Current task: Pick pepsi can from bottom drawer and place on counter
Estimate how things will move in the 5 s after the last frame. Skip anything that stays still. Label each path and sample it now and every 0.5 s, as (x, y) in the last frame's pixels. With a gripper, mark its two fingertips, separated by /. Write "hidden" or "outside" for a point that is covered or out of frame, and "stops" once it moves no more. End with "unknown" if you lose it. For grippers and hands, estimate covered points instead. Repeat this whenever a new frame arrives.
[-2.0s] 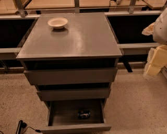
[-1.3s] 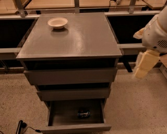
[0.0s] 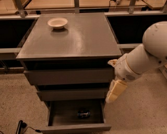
robot gripper with yellow fingers: (108, 63)/(108, 101) (104, 73)/(103, 109) (99, 76)/(97, 110) (95, 76)/(92, 108) (91, 76)/(87, 106) (89, 81)/(84, 109) (88, 84)/(83, 111) (89, 89)/(86, 116) (90, 94)/(90, 121) (90, 98)/(91, 123) (89, 98)/(90, 123)

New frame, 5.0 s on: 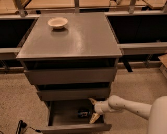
blue pepsi can: (84, 113) (84, 113) (84, 113) (84, 113) (84, 113) (84, 113) (83, 111) (83, 111) (83, 111) (82, 109) (84, 109)
robot gripper with yellow fingers: (89, 98)/(90, 123) (88, 102)/(89, 122) (87, 104)/(88, 121) (86, 104)/(86, 119) (85, 102)/(85, 116) (84, 103)/(84, 116) (83, 105)/(84, 116) (84, 106)/(85, 117) (84, 106)/(85, 116) (84, 104)/(84, 115) (85, 104)/(85, 115)

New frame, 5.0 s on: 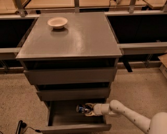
blue pepsi can: (84, 109) (86, 108) (87, 107) (92, 100) (92, 102) (94, 87) (96, 72) (91, 56) (87, 42) (84, 39) (85, 40)
robot gripper with yellow fingers: (85, 104)/(85, 115) (87, 102)/(87, 114) (87, 100)/(88, 113) (92, 94)/(94, 108) (91, 95)/(94, 109) (94, 80)/(98, 94) (96, 64)/(102, 80) (92, 47)/(97, 63) (88, 34)/(92, 48) (87, 33)/(88, 46) (87, 35)/(87, 46)

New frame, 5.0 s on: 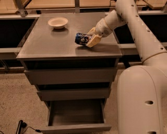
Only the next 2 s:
blue pepsi can: (85, 40) (83, 40) (82, 40) (81, 42) (81, 42)
robot gripper with yellow fingers: (87, 35)/(87, 46) (86, 34)/(86, 47) (85, 34)/(86, 48) (87, 31)/(90, 50) (93, 23)/(97, 45)

